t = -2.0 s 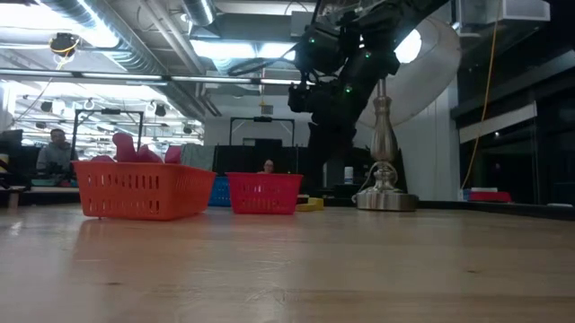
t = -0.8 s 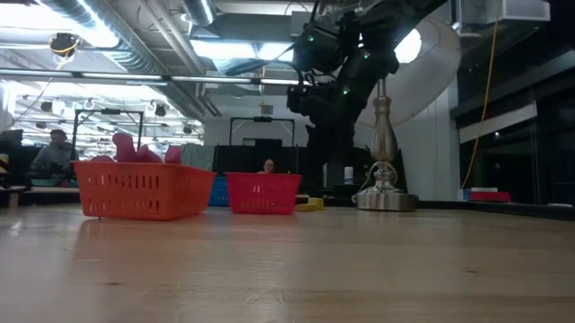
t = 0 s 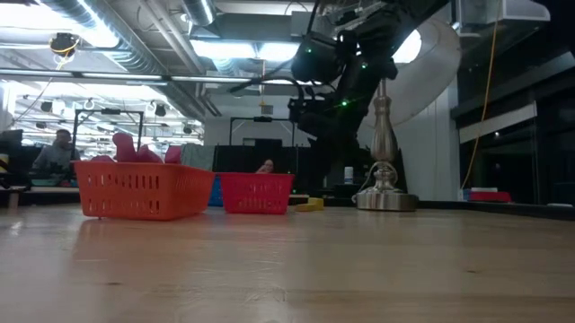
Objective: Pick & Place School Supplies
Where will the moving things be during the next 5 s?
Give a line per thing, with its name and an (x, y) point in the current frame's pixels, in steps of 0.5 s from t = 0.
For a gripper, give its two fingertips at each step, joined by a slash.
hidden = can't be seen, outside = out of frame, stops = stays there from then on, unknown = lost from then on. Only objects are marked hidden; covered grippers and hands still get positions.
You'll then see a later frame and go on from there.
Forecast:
yellow eraser: (315, 204) (315, 204) (315, 204) (315, 204) (315, 204) (315, 204) (315, 204) (315, 204) (308, 170) (279, 128) (270, 153)
robot's right gripper: (313, 181)/(313, 181) (309, 173)/(316, 177) (307, 170)/(315, 173) (309, 178)/(323, 182) (313, 188)/(327, 190) (314, 192)/(329, 193) (315, 199)/(330, 200) (320, 202)/(326, 203) (325, 185)/(327, 185) (287, 125)/(288, 126) (277, 150)/(278, 151)

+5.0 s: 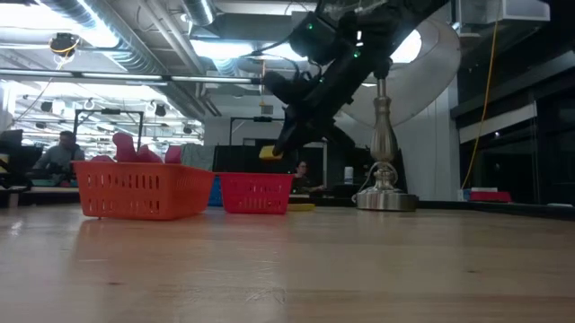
robot's right gripper: (277, 150)/(278, 151) (266, 139)/(280, 150) (318, 143)/(323, 144) (343, 174)/(338, 172) (327, 191)/(319, 184) (321, 187)/(314, 182) (318, 182)/(315, 182) (313, 182)/(316, 183) (308, 172)/(309, 172) (312, 186)/(312, 186) (306, 189)/(306, 189)

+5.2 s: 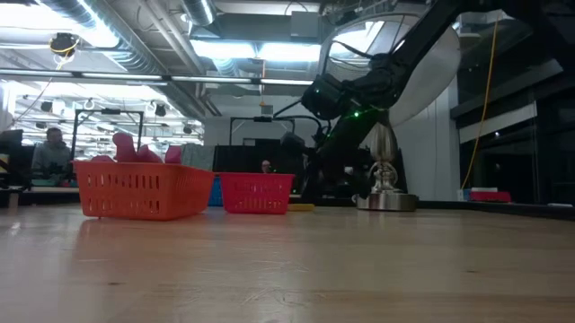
flat yellow eraser: (301, 207) (303, 207) (339, 211) (374, 216) (378, 221) (378, 221) (378, 221) (352, 176) (319, 121) (277, 142) hidden
robot's right gripper: (303, 194)/(303, 194) (307, 207)/(307, 207) (342, 209)/(342, 209) (394, 148)/(395, 148) (425, 96)/(422, 101) (387, 200)/(383, 193) (382, 230)/(372, 220) (378, 226)/(373, 224) (311, 114)/(314, 121) (272, 131)/(274, 135) (253, 171)/(256, 174)

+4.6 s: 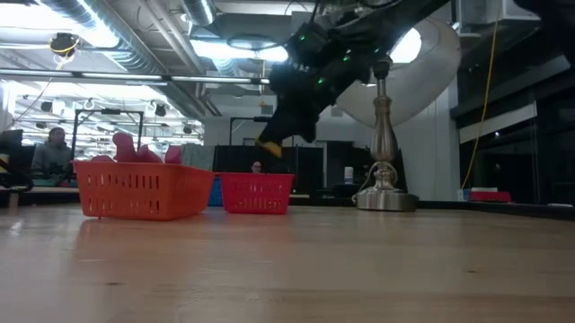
robot's left gripper: outside outside outside outside (242, 3)/outside (221, 71)/(216, 59) (169, 99)/(161, 91) (158, 81)/(153, 75) (159, 87)/(156, 79) stops
robot's right gripper: (262, 135)/(265, 139) (253, 170)/(256, 173) (250, 169)/(255, 173) (260, 82)/(264, 94) (345, 16)/(347, 40) outside/(396, 9) outside/(415, 12) (436, 3)/(440, 27) (487, 26)/(483, 59) (403, 122)/(416, 126) (396, 65)/(391, 75)

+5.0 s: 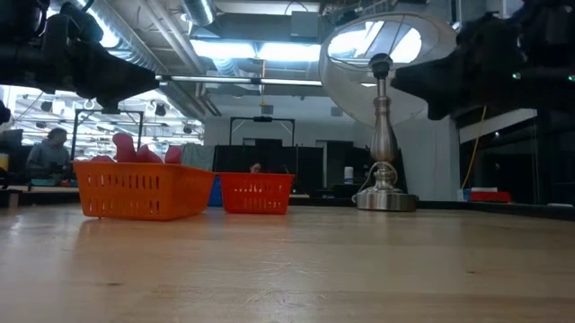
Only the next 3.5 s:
robot's right gripper: (396, 65)/(391, 75) (421, 78)/(415, 86) (456, 55)/(447, 66) (461, 57)/(450, 68) (456, 63)/(447, 73) stops

